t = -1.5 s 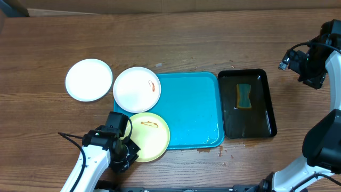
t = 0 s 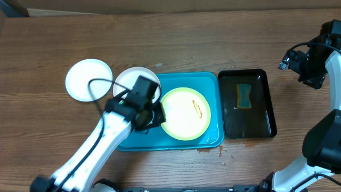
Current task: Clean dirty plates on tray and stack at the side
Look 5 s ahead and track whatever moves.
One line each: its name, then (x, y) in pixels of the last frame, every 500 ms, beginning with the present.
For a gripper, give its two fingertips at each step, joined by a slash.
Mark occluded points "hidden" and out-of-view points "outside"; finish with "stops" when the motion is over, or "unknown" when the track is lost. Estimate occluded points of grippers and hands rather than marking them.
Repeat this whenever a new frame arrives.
yellow plate: (185, 114) (188, 111) (190, 108) (192, 106) stops
robot's left gripper: (159, 120)/(159, 120) (165, 111)/(165, 111) (165, 111)/(172, 109) (164, 109)/(173, 108) (163, 107)/(174, 106) (164, 108)/(173, 107) (163, 108)/(174, 107) (163, 108)/(174, 107) (162, 108)/(175, 107) (162, 106)/(177, 105) (165, 105)/(174, 105)
robot's right gripper: (279, 68)/(303, 82) (279, 68)/(303, 82) (279, 68)/(303, 82) (279, 68)/(303, 82) (275, 64)/(296, 79) (248, 83)/(270, 91) (236, 102)/(256, 104) (234, 101)/(251, 104) (233, 92)/(249, 94) (235, 90)/(245, 92) (236, 98)/(249, 100)

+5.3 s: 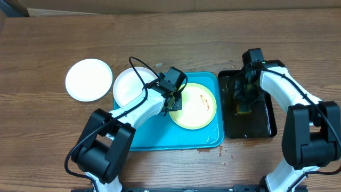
green and yellow sponge: (244, 101) (242, 102) (242, 106) (247, 104) (249, 102) (250, 100) (250, 98) (246, 96) (232, 95) (220, 98) (209, 100)
robot's left gripper: (168, 104)/(173, 103) (168, 103)/(174, 102) (168, 110)/(168, 110) (161, 112)/(168, 111) (164, 110)/(164, 110) (164, 110)/(164, 110) (164, 110)/(164, 110) (164, 110)/(164, 110) (164, 110)/(164, 110) (165, 110)/(165, 110) (166, 113)/(166, 113)
robot's right gripper: (239, 99)/(246, 100) (242, 102)/(242, 102) (242, 105)/(242, 105) (246, 102)/(246, 102) (251, 102)/(252, 103) (251, 99)/(251, 99) (248, 98)/(248, 98) (249, 93)/(249, 93) (231, 92)/(231, 92) (203, 92)/(203, 92) (203, 95)/(203, 95)

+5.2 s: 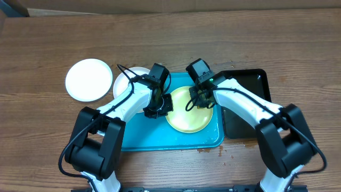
yellow plate: (189, 109) (189, 110) (189, 110) (189, 110) (189, 110) (190, 110) (190, 110) (192, 109) (188, 105) (184, 100) (182, 92)
green and yellow sponge: (204, 101) (203, 103) (191, 107) (214, 84) (247, 93) (246, 99) (248, 107) stops
robot's left gripper: (166, 114)/(166, 114) (166, 114)/(166, 114) (166, 114)/(166, 114) (165, 115)/(167, 114) (165, 113)/(169, 112) (165, 112)/(170, 111) (165, 111)/(170, 110) (168, 110)/(168, 110) (163, 105)/(163, 105) (158, 97)/(158, 97) (159, 88)/(160, 88)
robot's right gripper: (202, 97)/(202, 97) (202, 101)/(202, 101) (187, 105)/(187, 105) (205, 84)/(205, 84) (244, 95)/(244, 95) (248, 94)/(248, 94) (243, 104)/(252, 106) (255, 81)/(279, 89) (269, 85)/(295, 97) (270, 81)/(295, 93) (270, 79)/(295, 90)

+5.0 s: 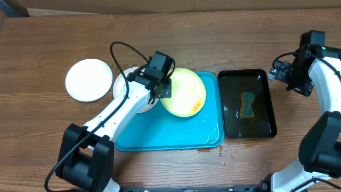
yellow plate: (182, 92) (198, 79) (223, 76) (234, 71) (239, 65) (241, 65) (239, 69) (202, 66) (125, 53) (77, 63) (83, 71)
robot's left gripper: (159, 88)/(160, 88) (170, 71)/(170, 71) (200, 70)/(200, 70) (218, 66)/(218, 66) (225, 60)/(225, 60) (230, 63)/(230, 63) (229, 64)/(229, 64) (191, 57)/(191, 57) (88, 67)/(88, 66) (58, 79)/(58, 79) (62, 84)/(62, 84)

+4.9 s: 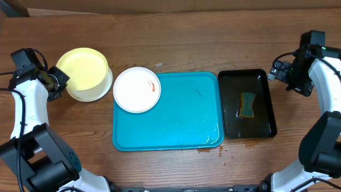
yellow plate: (82, 69) (88, 79) stops
white plate with sauce stain: (137, 90) (137, 90) (137, 90) (137, 90) (137, 90) (137, 90) (141, 92) (159, 102) (171, 109) (174, 111) (174, 110)
robot's left gripper: (62, 83)/(62, 83) (63, 92)/(69, 85) (82, 88)/(94, 77) (114, 87)/(121, 85) (112, 93)/(121, 91) (112, 93)/(119, 91) (115, 94)/(115, 94) (132, 103)/(132, 103) (148, 109)/(156, 108) (151, 106)/(155, 106) (149, 107)/(152, 107)
robot's right gripper: (270, 79)/(295, 90) (270, 79)/(295, 90) (270, 79)/(295, 90) (270, 79)/(295, 90) (270, 79)/(295, 90) (270, 79)/(295, 90) (270, 79)/(295, 90) (270, 79)/(295, 90) (270, 79)/(295, 90) (270, 79)/(295, 90) (264, 75)/(285, 86)

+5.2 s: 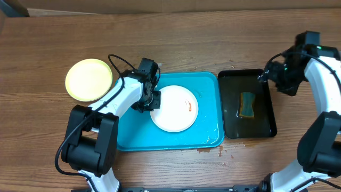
green and yellow sponge: (247, 105) (247, 105) (246, 106) (245, 107) (246, 105) (247, 103) (246, 104) (247, 105) (248, 105) (246, 104) (246, 98)
robot's right gripper: (258, 81)/(276, 90) (236, 99)/(256, 104) (241, 113)/(248, 114) (239, 107)/(250, 109) (241, 96)/(247, 98) (239, 100)/(253, 104) (245, 102)/(246, 102) (247, 104)/(247, 104) (250, 105)/(250, 105) (247, 104)/(247, 104) (231, 86)/(232, 86)

